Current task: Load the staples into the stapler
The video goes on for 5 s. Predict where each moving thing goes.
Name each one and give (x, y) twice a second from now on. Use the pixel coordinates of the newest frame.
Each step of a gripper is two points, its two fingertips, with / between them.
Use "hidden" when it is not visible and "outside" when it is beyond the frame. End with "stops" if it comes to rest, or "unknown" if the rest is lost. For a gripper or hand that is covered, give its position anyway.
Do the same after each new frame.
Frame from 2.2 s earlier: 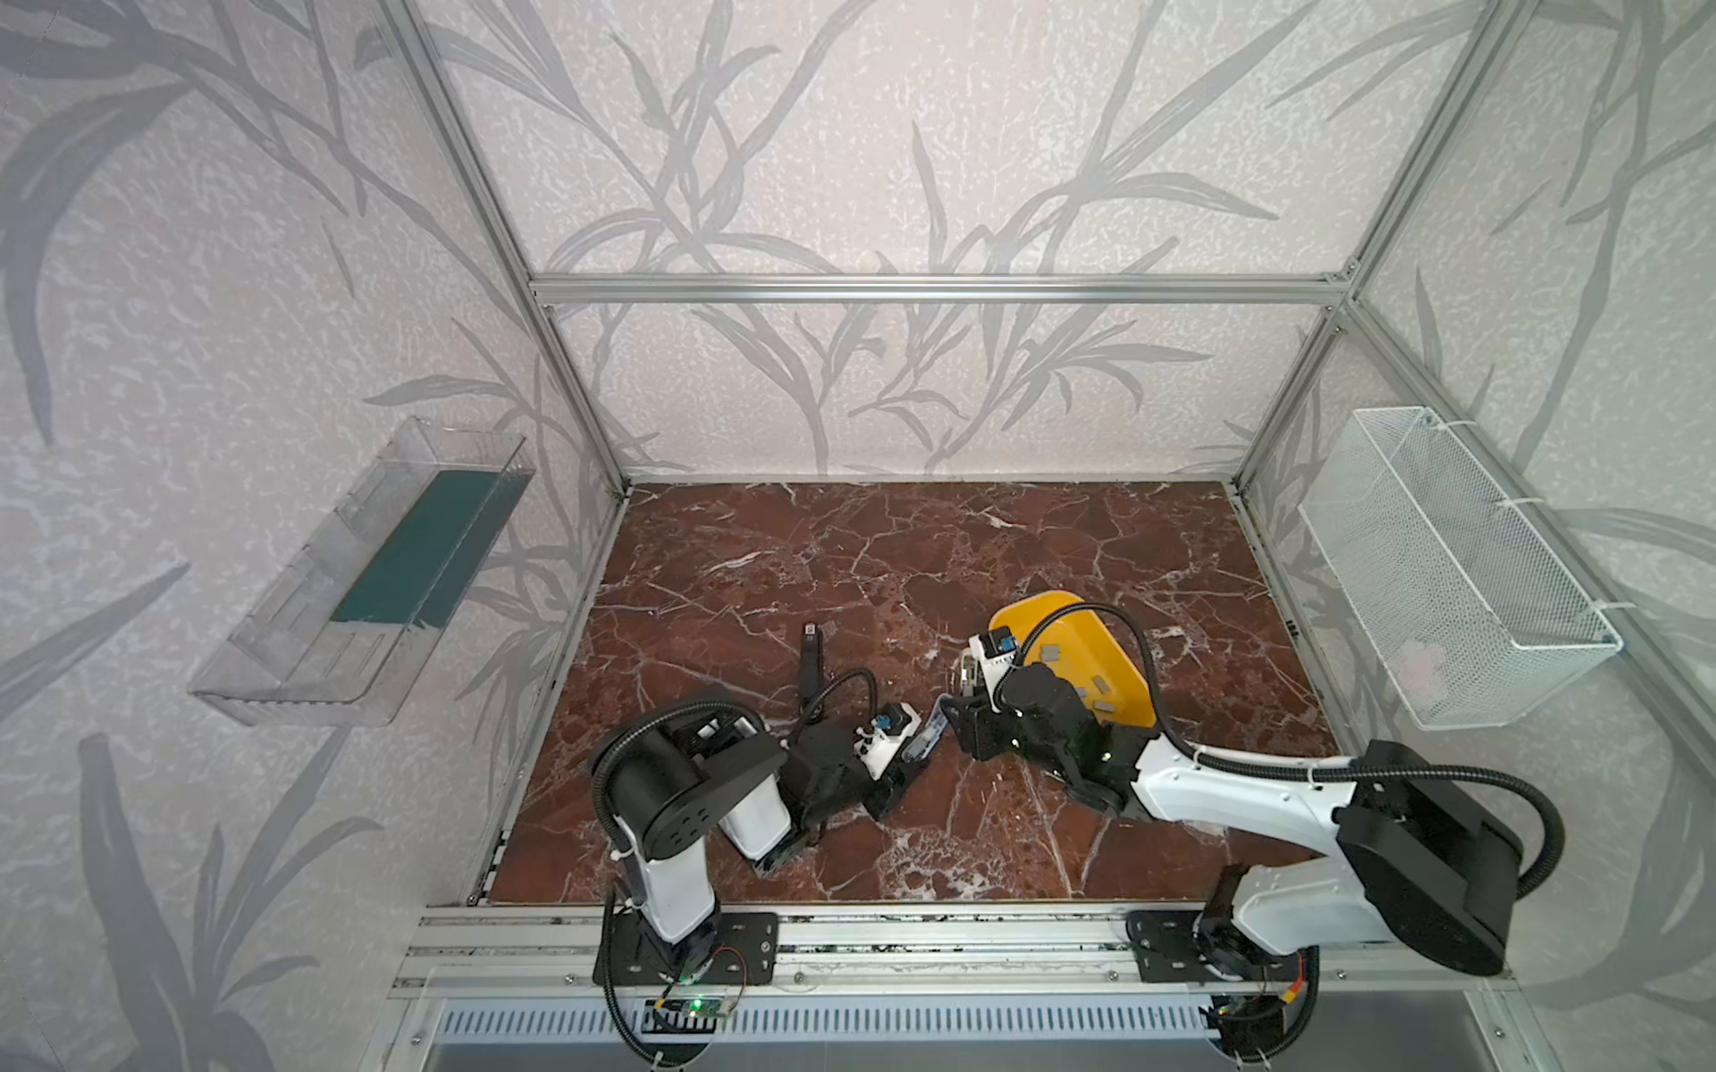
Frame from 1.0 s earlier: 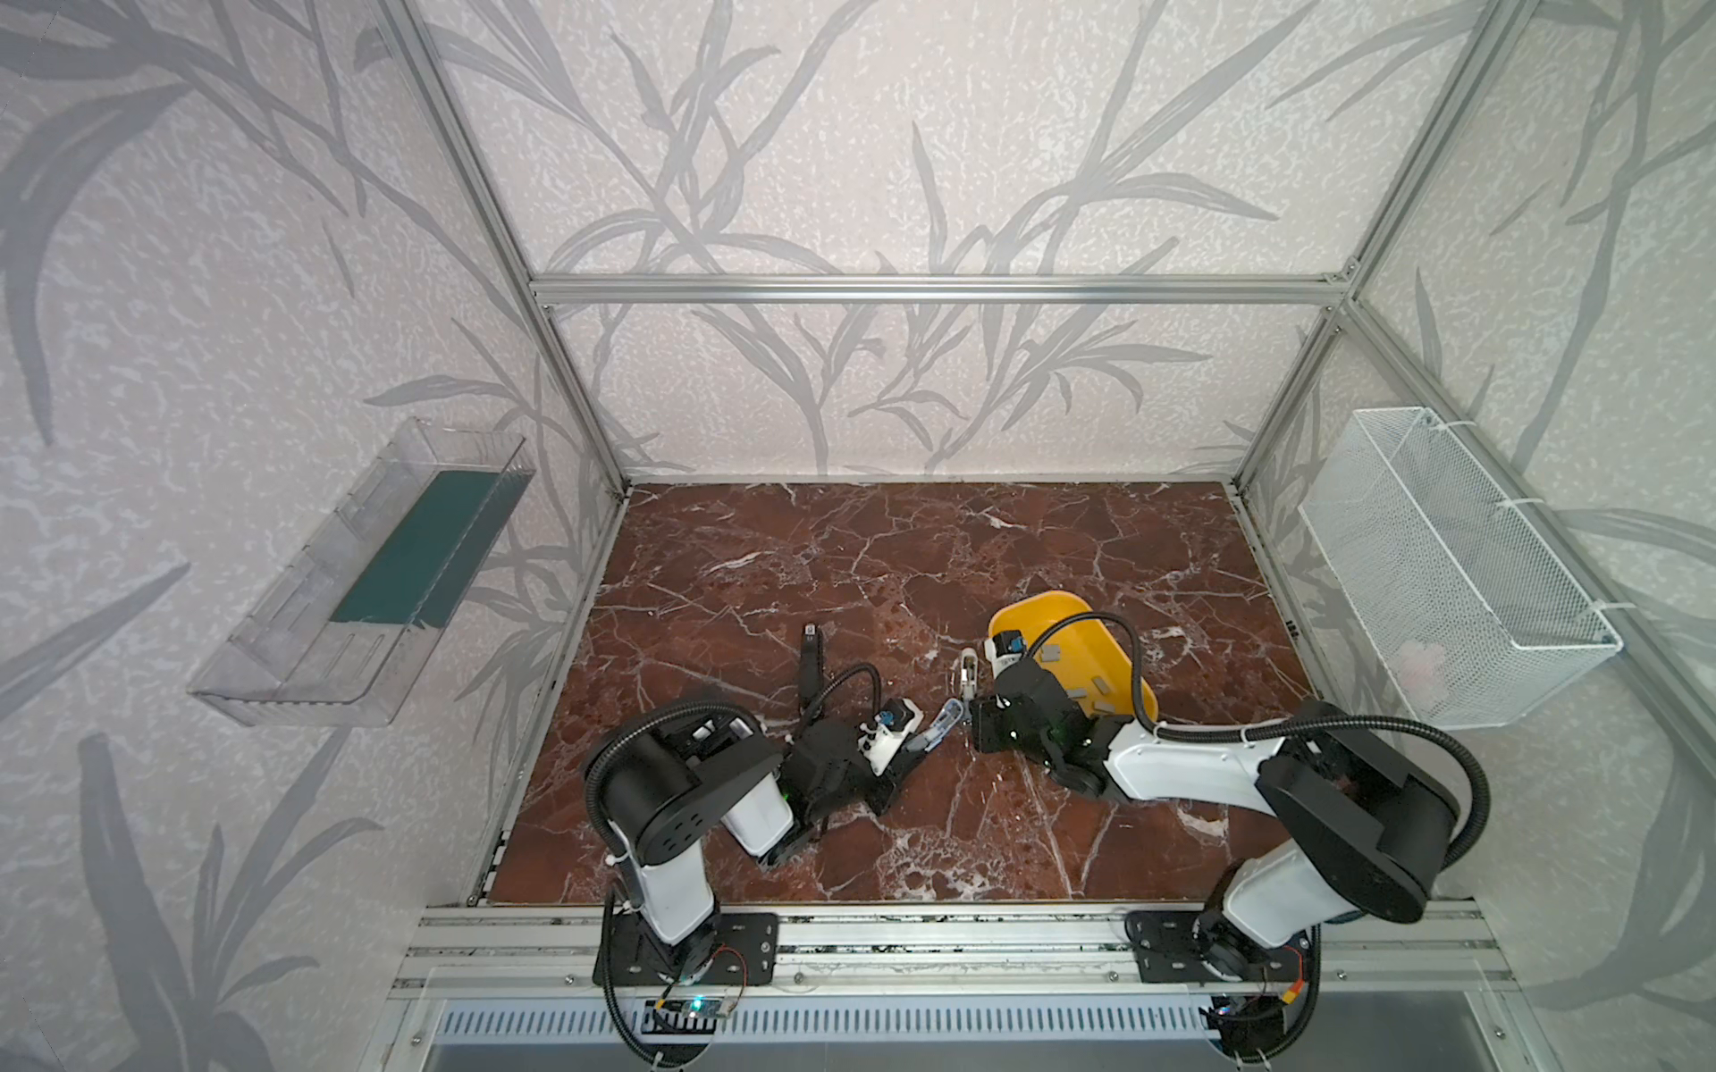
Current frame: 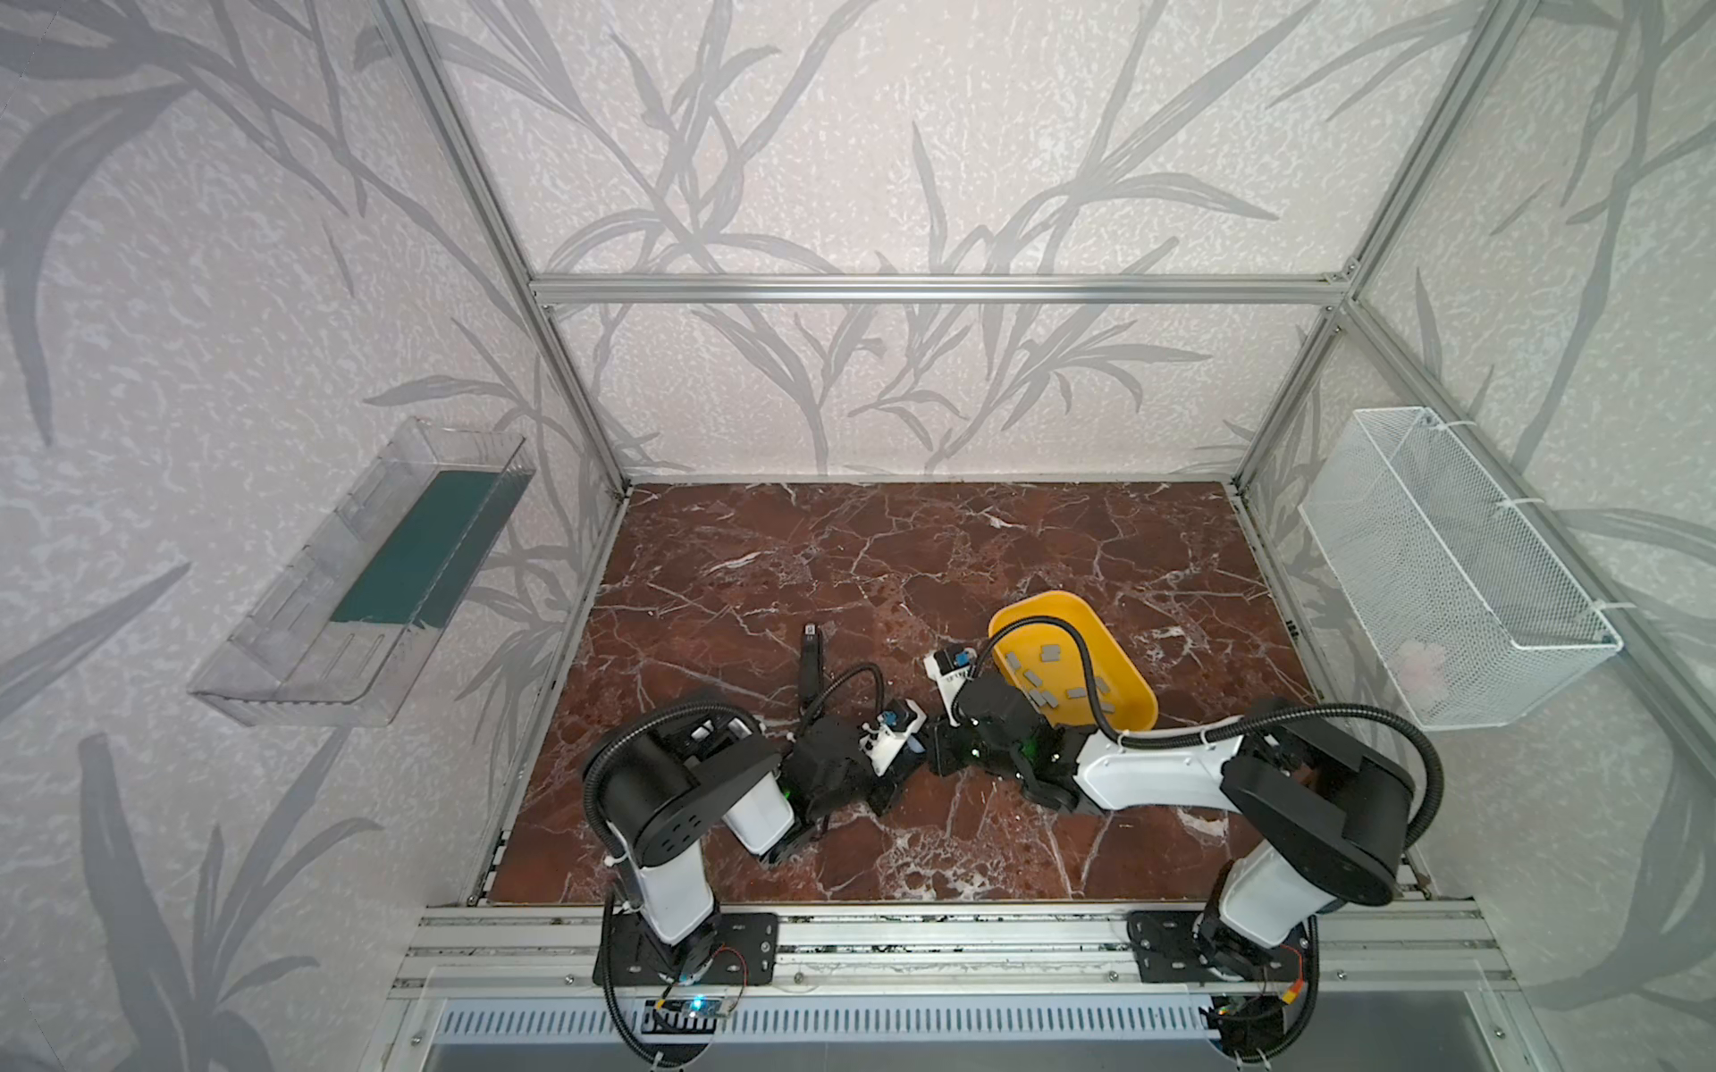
robot's left gripper: (919, 747)/(927, 760) (911, 744)/(932, 777) (910, 744)/(932, 780) (913, 744)/(936, 784) (903, 695)/(934, 735) (854, 683)/(900, 708) (842, 693)/(886, 713) (855, 704)/(878, 714) stops
robot's right gripper: (908, 729)/(913, 727) (905, 733)/(910, 731) (906, 737)/(915, 733) (917, 735)/(939, 725) (963, 744)/(975, 740) (931, 782)/(939, 779) (908, 748)/(915, 746) (894, 724)/(900, 721) (898, 715)/(913, 708) (887, 733)/(909, 718) (878, 742)/(896, 730)

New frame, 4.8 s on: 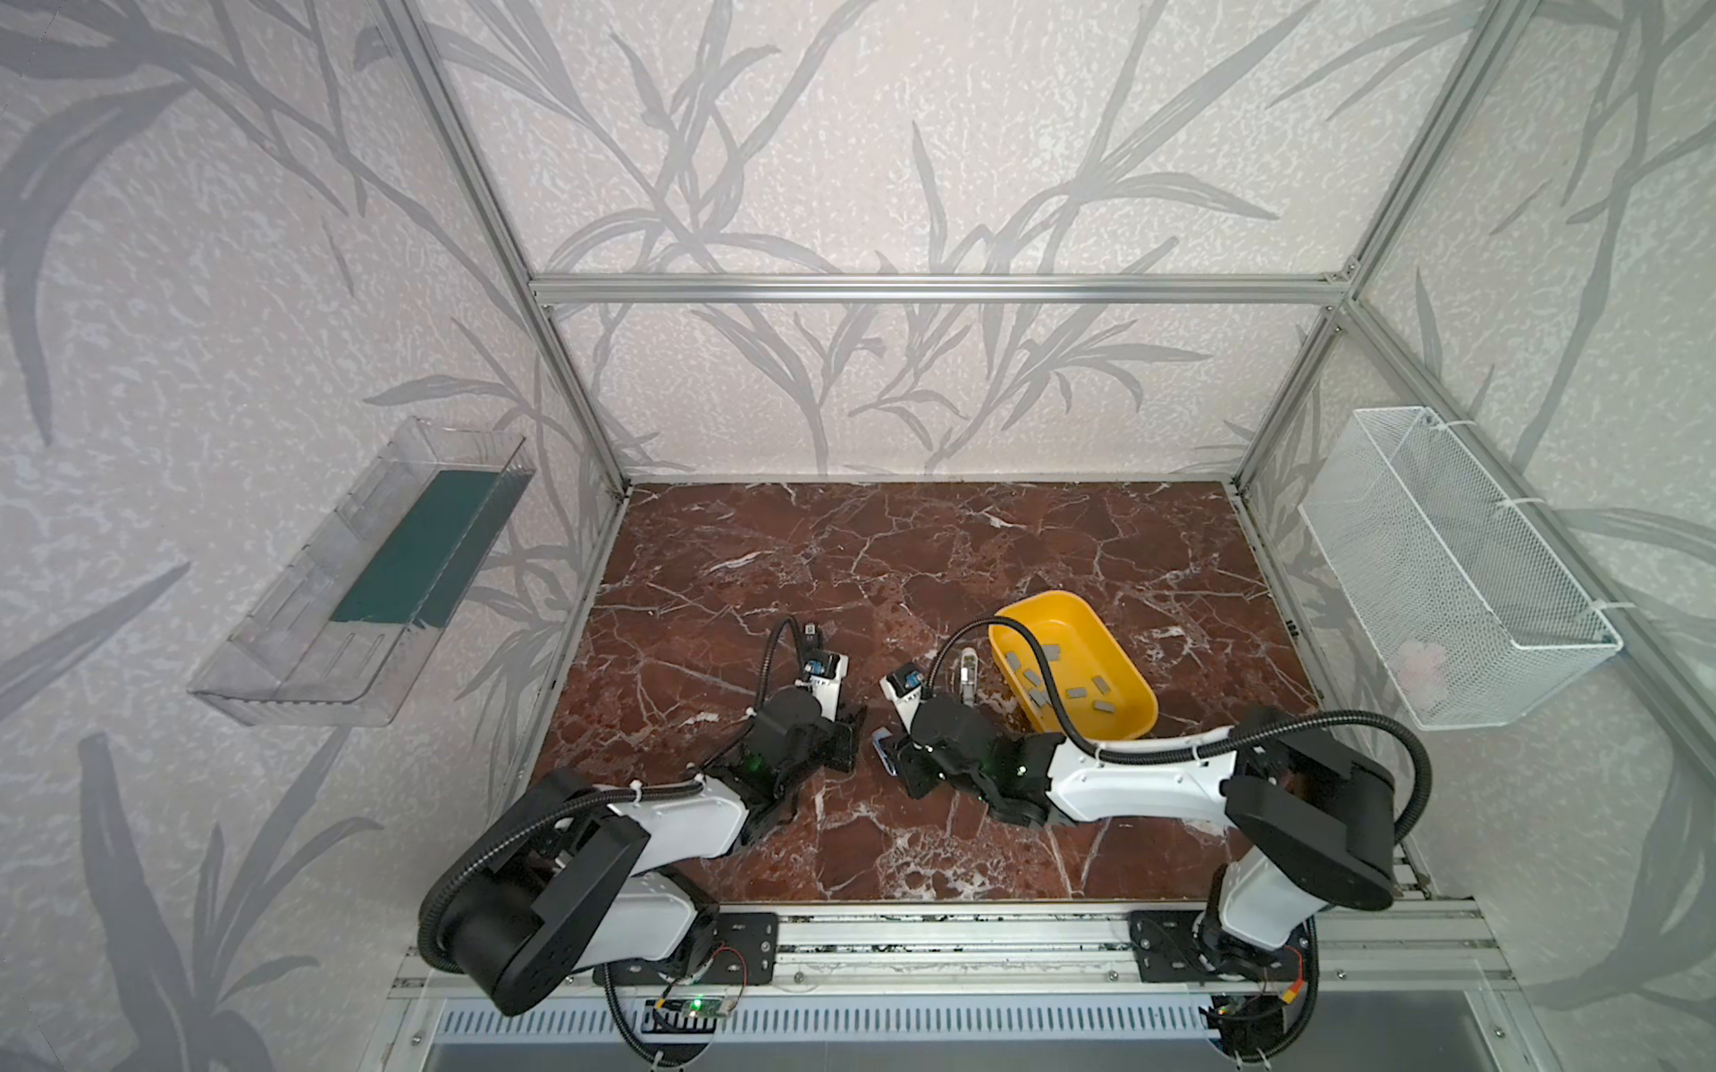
robot's left gripper: (848, 705)/(867, 711) (847, 703)/(866, 709) (848, 704)/(866, 711) (849, 706)/(867, 712) (846, 702)/(864, 708) (834, 690)/(853, 694) (835, 689)/(855, 693) (823, 674)/(845, 677) (813, 669)/(836, 672) (799, 663)/(823, 664) (800, 663)/(824, 664)
robot's right gripper: (880, 744)/(901, 729) (877, 747)/(893, 735) (871, 754)/(887, 743) (859, 749)/(874, 741) (855, 749)/(870, 741) (843, 745)/(858, 739) (843, 746)/(858, 739) (858, 755)/(877, 743) (852, 745)/(887, 719) (845, 732)/(871, 710) (847, 737)/(865, 722)

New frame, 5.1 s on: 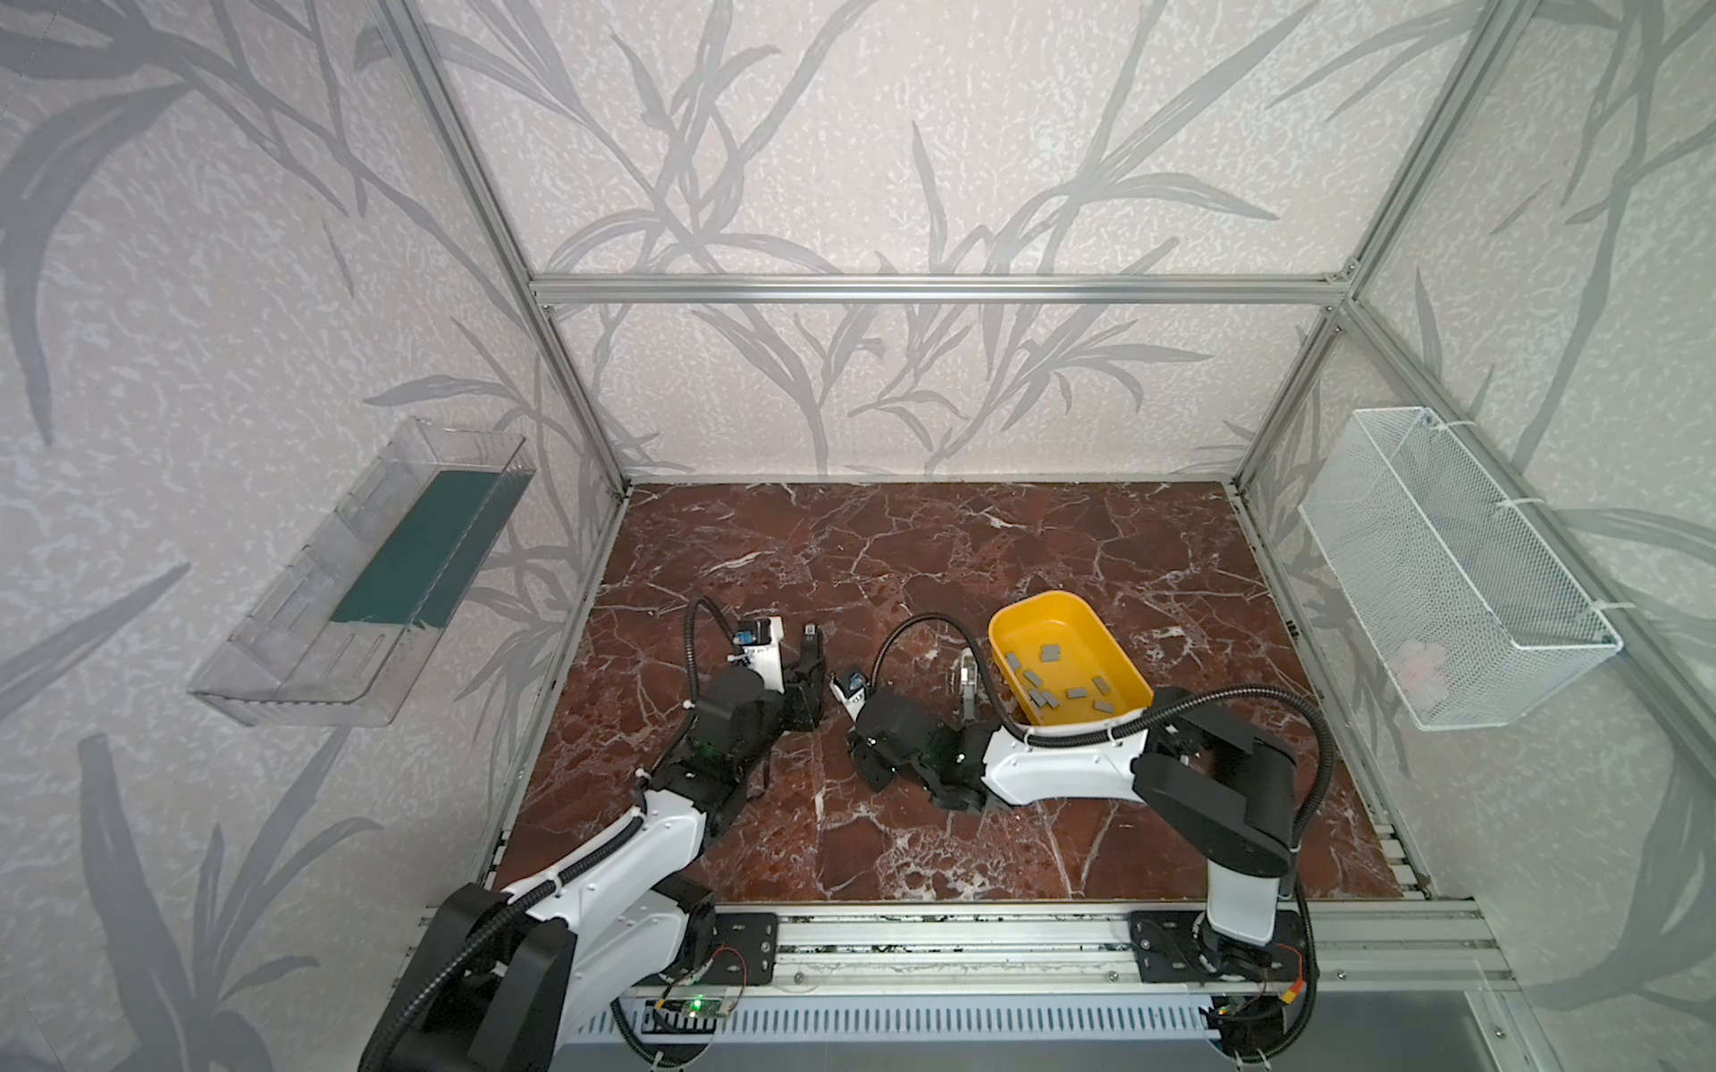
robot's left gripper: (800, 663)/(824, 664) (802, 666)/(826, 667) (802, 663)/(825, 664) (801, 664)/(825, 665) (801, 664)/(824, 665) (804, 666)/(826, 667) (807, 667)/(830, 669) (847, 630)/(871, 637) (874, 614)/(897, 622) (888, 622)/(909, 632) (889, 635)/(909, 644)
robot's right gripper: (847, 736)/(864, 722) (852, 748)/(868, 737) (850, 752)/(882, 727) (844, 715)/(863, 700) (847, 728)/(860, 720) (849, 722)/(859, 719) (850, 697)/(876, 686) (928, 716)/(967, 702) (954, 713)/(982, 707) (940, 721)/(958, 714) (931, 737)/(956, 721)

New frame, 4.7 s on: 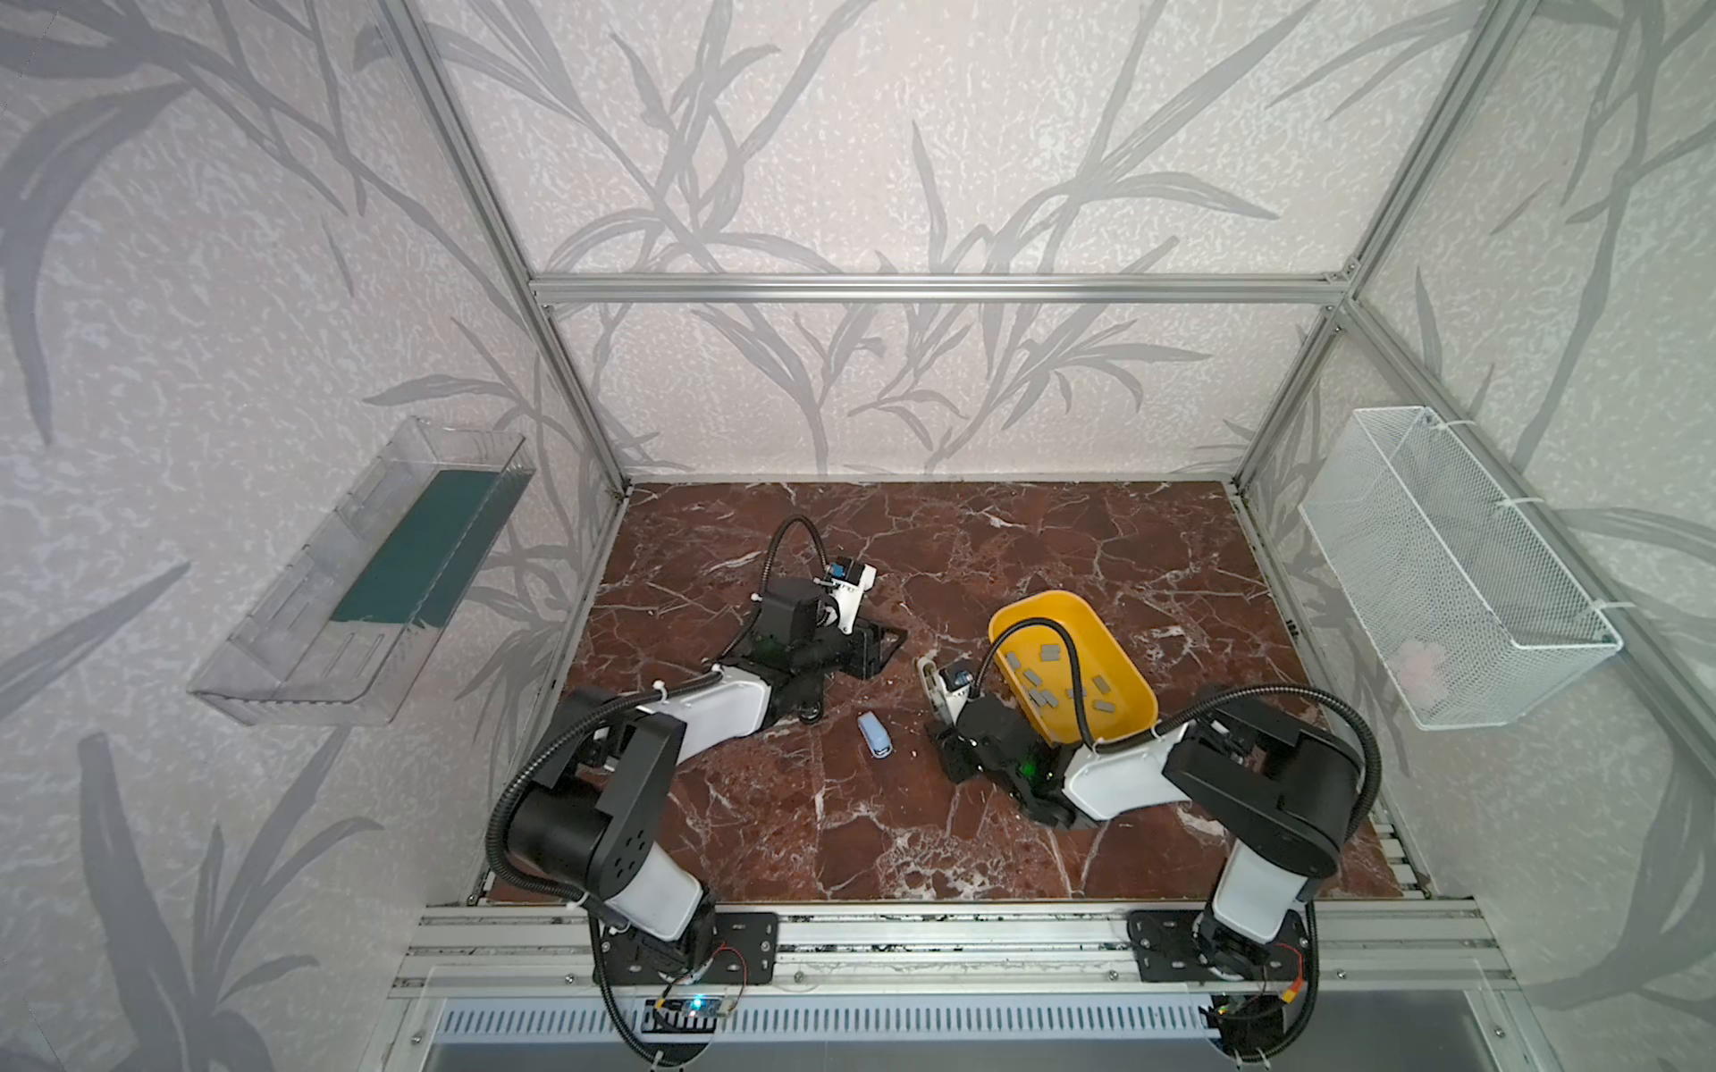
robot's left gripper: (888, 628)/(908, 638) (890, 634)/(909, 643) (899, 644)/(917, 653) (925, 679)/(939, 693) (927, 684)/(941, 699) (924, 683)/(938, 698) (917, 677)/(934, 694) (781, 579)/(847, 592) (609, 691)/(677, 662) (662, 640)/(724, 627) (677, 628)/(740, 622)
robot's right gripper: (926, 730)/(955, 715) (932, 734)/(949, 722) (930, 734)/(946, 722) (928, 733)/(944, 722) (938, 725)/(957, 713) (926, 716)/(930, 714) (931, 712)/(944, 704) (1123, 569)/(1193, 584) (1152, 604)/(1214, 615) (1114, 616)/(1180, 617) (1107, 620)/(1172, 616)

